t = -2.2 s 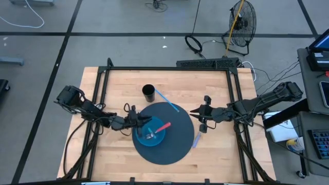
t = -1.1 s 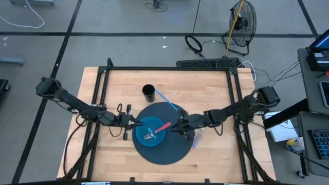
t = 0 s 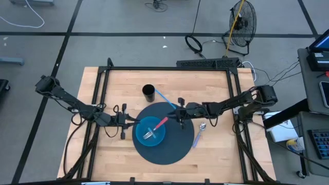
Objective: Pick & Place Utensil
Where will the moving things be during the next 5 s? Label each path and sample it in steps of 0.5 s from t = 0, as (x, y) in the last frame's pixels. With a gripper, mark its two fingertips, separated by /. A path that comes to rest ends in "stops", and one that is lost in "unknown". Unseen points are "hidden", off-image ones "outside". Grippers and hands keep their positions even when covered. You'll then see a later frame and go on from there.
spoon with lavender handle: (198, 135) (198, 135) (198, 136) (198, 137) (202, 137) (206, 137) (207, 136) (208, 136) (208, 135) (210, 133) (210, 131)
robot's right gripper: (168, 117)/(168, 115) (185, 129)/(185, 127) (194, 139)/(194, 137) (198, 142)/(196, 138) (200, 139)/(199, 135) (201, 134)/(202, 132) (205, 131)/(206, 129) (209, 133)/(211, 129) (206, 131)/(208, 128) (209, 130)/(210, 128) (208, 128)/(209, 127)

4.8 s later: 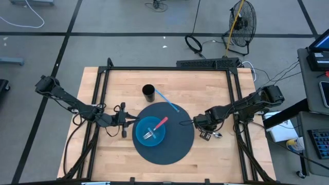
spoon with lavender handle: (210, 133) (209, 128) (204, 122) (191, 115) (185, 115) (182, 114) (180, 113) (174, 114) (166, 115) (159, 118) (153, 121)
robot's left gripper: (140, 119)/(140, 120) (140, 119)/(140, 120) (140, 119)/(140, 120) (140, 118)/(140, 120) (140, 118)/(140, 120) (140, 118)/(140, 120) (140, 118)/(140, 120) (140, 118)/(140, 120) (140, 117)/(140, 119) (139, 111)/(139, 113) (138, 111)/(139, 113)
robot's right gripper: (209, 129)/(209, 128) (207, 126)/(207, 125) (202, 121)/(202, 120) (190, 117)/(191, 115) (182, 115)/(182, 114) (179, 114)/(180, 112) (179, 114)/(179, 112) (172, 113)/(173, 112) (164, 115)/(164, 114) (158, 118)/(158, 116) (152, 121)/(152, 120)

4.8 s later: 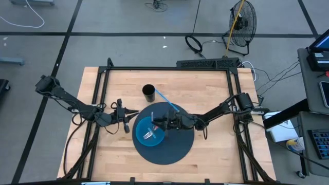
spoon with lavender handle: (153, 121) (154, 121) (154, 120) (149, 123) (150, 124) (150, 125) (147, 129) stops
robot's right gripper: (152, 121)/(152, 120) (153, 121)/(154, 120) (153, 121)/(154, 119) (148, 122)/(149, 121) (149, 121)/(150, 120) (149, 122)/(150, 120) (148, 122)/(149, 120) (157, 131)/(157, 128) (165, 130)/(166, 127) (164, 123)/(165, 120) (158, 117)/(159, 114)

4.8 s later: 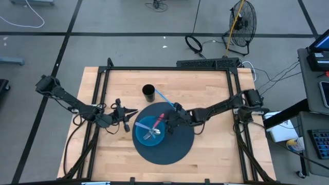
robot's left gripper: (137, 110)/(138, 112) (137, 110)/(138, 112) (139, 114)/(139, 115) (148, 118)/(148, 120) (159, 116)/(159, 117) (159, 114)/(159, 115) (157, 113)/(157, 115) (154, 112)/(154, 114) (157, 111)/(157, 112) (154, 109)/(154, 110) (152, 109)/(152, 111)
robot's right gripper: (162, 119)/(163, 116) (157, 118)/(158, 116) (153, 116)/(154, 113) (165, 111)/(166, 108) (181, 108)/(182, 105) stops

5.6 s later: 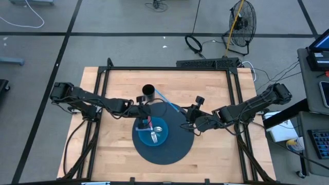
robot's left gripper: (151, 112)/(151, 113) (146, 112)/(147, 113) (140, 110)/(140, 111) (128, 105)/(128, 107) (130, 106)/(130, 107) (130, 105)/(130, 106) (131, 94)/(131, 95) (141, 89)/(141, 92) (146, 90)/(145, 96) stops
robot's right gripper: (181, 110)/(182, 107) (181, 110)/(182, 107) (173, 112)/(174, 109) (169, 103)/(169, 99) (168, 93)/(167, 89) (162, 92)/(162, 89) (167, 93)/(166, 90) (173, 100)/(172, 97) (176, 105)/(175, 102) stops

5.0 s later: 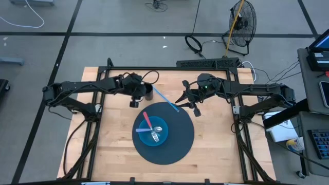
black cup: (147, 91) (145, 90) (145, 90) (147, 88) (147, 87) (152, 86) (157, 102) (163, 118) (169, 138) (172, 144) (172, 149)
robot's left gripper: (145, 92)/(144, 95) (146, 93)/(146, 96) (146, 92)/(145, 94) (146, 93)/(145, 93) (144, 92)/(144, 92) (149, 91)/(148, 91) (156, 98)/(155, 98) (157, 118)/(157, 119) (161, 141)/(161, 141) (165, 146)/(165, 147) (165, 151)/(164, 151)
robot's right gripper: (176, 106)/(175, 103) (177, 107)/(176, 104) (177, 107)/(176, 104) (177, 107)/(176, 103) (177, 107)/(176, 103) (180, 104)/(179, 101) (192, 100)/(192, 96) (196, 101)/(196, 98) (196, 102)/(196, 99) (196, 106)/(196, 102) (196, 105)/(196, 102)

